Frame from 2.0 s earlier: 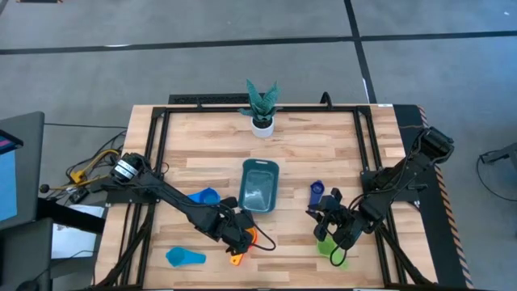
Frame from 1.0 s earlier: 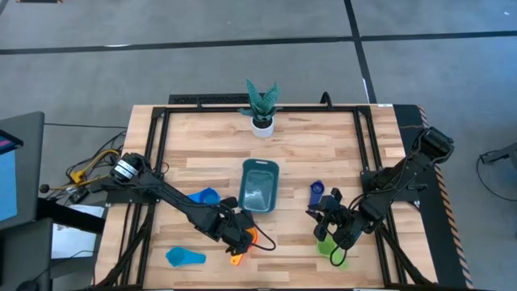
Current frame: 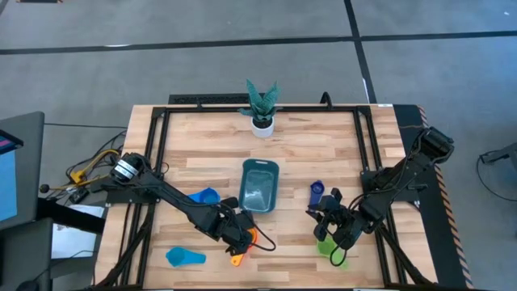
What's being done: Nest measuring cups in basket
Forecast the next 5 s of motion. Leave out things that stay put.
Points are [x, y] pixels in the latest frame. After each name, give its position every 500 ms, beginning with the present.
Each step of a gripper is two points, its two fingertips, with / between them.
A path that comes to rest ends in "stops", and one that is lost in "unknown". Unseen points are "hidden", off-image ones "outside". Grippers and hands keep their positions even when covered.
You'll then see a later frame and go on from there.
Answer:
yellow measuring cup: [244, 242] [244, 242] [242, 241] [246, 240] [245, 232] [237, 205] [230, 176] [223, 161] [216, 162] stops
robot's left gripper: [245, 226]/[245, 227] [247, 226]/[247, 226] [244, 225]/[244, 225] [250, 225]/[250, 225] [248, 221]/[248, 221] [234, 191]/[234, 191] [230, 166]/[230, 166] [227, 149]/[227, 149] [214, 148]/[214, 148] [210, 148]/[212, 150] [213, 171]/[214, 173]

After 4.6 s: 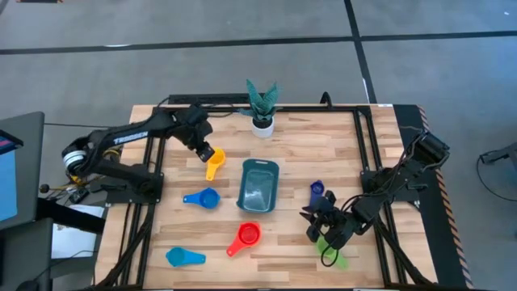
blue measuring cup: [204, 198] [204, 198] [204, 198] [204, 198] [216, 209] [234, 226] [240, 233] [244, 237] stops
robot's left gripper: [209, 150]/[211, 152] [213, 176]/[215, 179] [204, 181]/[207, 188] [203, 186]/[205, 190] [209, 201]/[209, 201] [235, 225]/[236, 225] [240, 226]/[240, 226] [241, 228]/[241, 228] [238, 221]/[242, 224] [205, 162]/[210, 165] [202, 146]/[207, 148]

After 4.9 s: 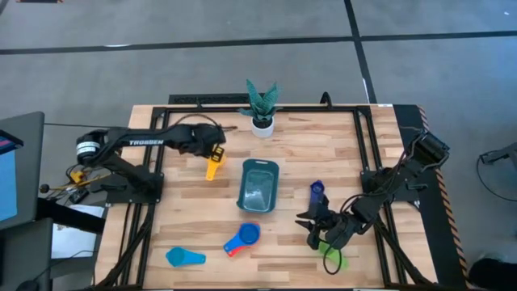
yellow measuring cup: [215, 162] [215, 162] [215, 162] [215, 162] [215, 166] [220, 180] [233, 206] [242, 231] [243, 238] stops
robot's left gripper: [203, 147]/[208, 149] [211, 145]/[215, 148] [211, 148]/[213, 150] [212, 147]/[214, 149] [209, 150]/[210, 151] [216, 156]/[217, 156] [238, 194]/[238, 194] [250, 219]/[250, 219] [252, 224]/[252, 227] [247, 223]/[247, 225] [231, 228]/[232, 231]

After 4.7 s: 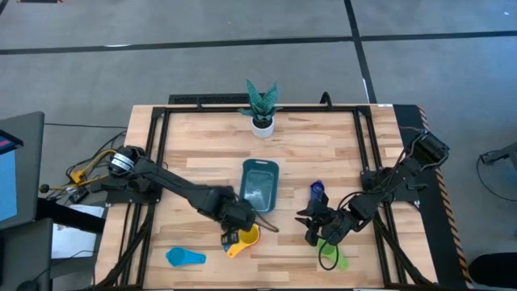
green measuring cup: [331, 251] [331, 251] [331, 251] [331, 251] [331, 251] [331, 251] [326, 251] [318, 251] [310, 251] [289, 246] [271, 243]
robot's left gripper: [235, 218]/[236, 221] [239, 240]/[239, 243] [229, 235]/[230, 237] [227, 229]/[228, 231] [191, 243]/[195, 247] [195, 237]/[200, 243] [214, 226]/[218, 232] [218, 224]/[221, 230] [218, 223]/[221, 230] [233, 232]/[235, 238] [247, 238]/[248, 244]
robot's right gripper: [295, 219]/[297, 213] [294, 218]/[296, 212] [294, 218]/[296, 212] [294, 218]/[296, 212] [292, 214]/[294, 208] [293, 214]/[295, 209] [319, 239]/[320, 233] [325, 239]/[327, 231] [319, 238]/[321, 234] [296, 235]/[296, 234] [270, 225]/[270, 224]

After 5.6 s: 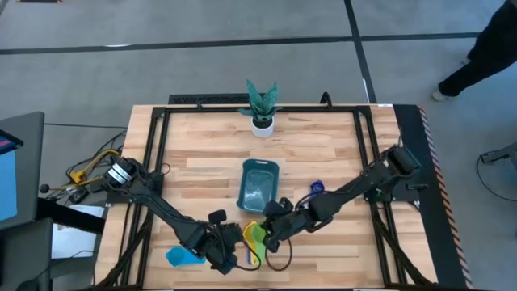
robot's left gripper: [236, 235]/[237, 242] [228, 228]/[230, 234] [228, 228]/[230, 234] [224, 228]/[226, 235] [228, 218]/[230, 224] [232, 208]/[235, 214] [210, 223]/[213, 229] [177, 242]/[180, 247] [168, 246]/[171, 249] [170, 241]/[171, 243] [179, 240]/[179, 241]
robot's right gripper: [261, 228]/[261, 227] [256, 234]/[256, 233] [256, 231]/[259, 227] [262, 232]/[267, 221] [296, 217]/[302, 209] [298, 229]/[300, 221] [286, 221]/[288, 214] [285, 221]/[287, 214] [281, 215]/[283, 208] [281, 218]/[282, 211] [283, 222]/[285, 215]

